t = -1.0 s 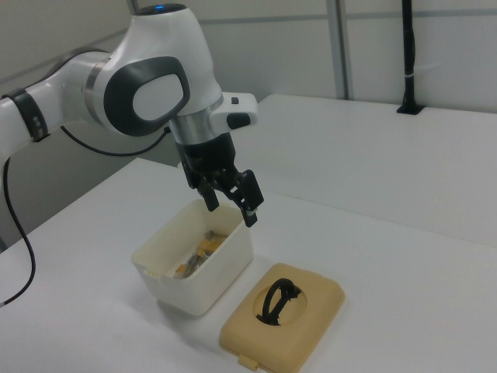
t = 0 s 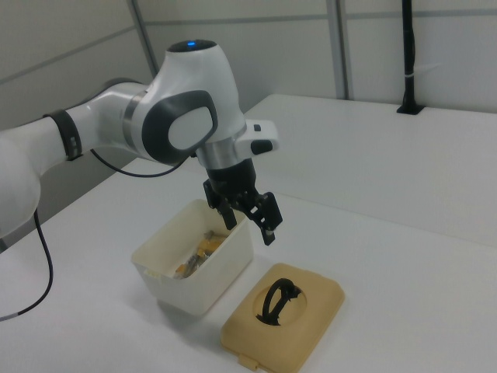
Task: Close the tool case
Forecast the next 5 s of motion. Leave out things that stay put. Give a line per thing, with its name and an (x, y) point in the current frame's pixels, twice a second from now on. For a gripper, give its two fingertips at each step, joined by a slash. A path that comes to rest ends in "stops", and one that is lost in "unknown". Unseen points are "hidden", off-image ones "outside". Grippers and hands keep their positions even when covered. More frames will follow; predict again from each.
tan case lid with black handle: (283, 318) (283, 318) (283, 318) (283, 318) (281, 317) (278, 316) (280, 303) (283, 287) (264, 269) (229, 251) (194, 232)
gripper: (268, 241)/(234, 227) (287, 267)/(252, 254) (307, 287)/(272, 278) (302, 302)/(266, 292) (281, 300)/(258, 293) (271, 297)/(262, 294) (274, 291)/(270, 290) (281, 273)/(276, 272) (271, 237)/(267, 235) (209, 214)/(205, 213) (188, 211)/(184, 210)

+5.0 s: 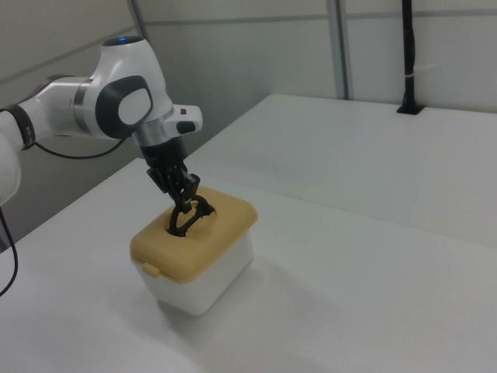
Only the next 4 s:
gripper: (188, 211)/(184, 210) (186, 208)/(183, 207) (181, 210)/(178, 209) (177, 213)/(173, 212) (179, 214)/(176, 213) (187, 219)/(172, 214) (199, 207)/(174, 198) (202, 198)/(172, 188) (214, 205)/(181, 195)

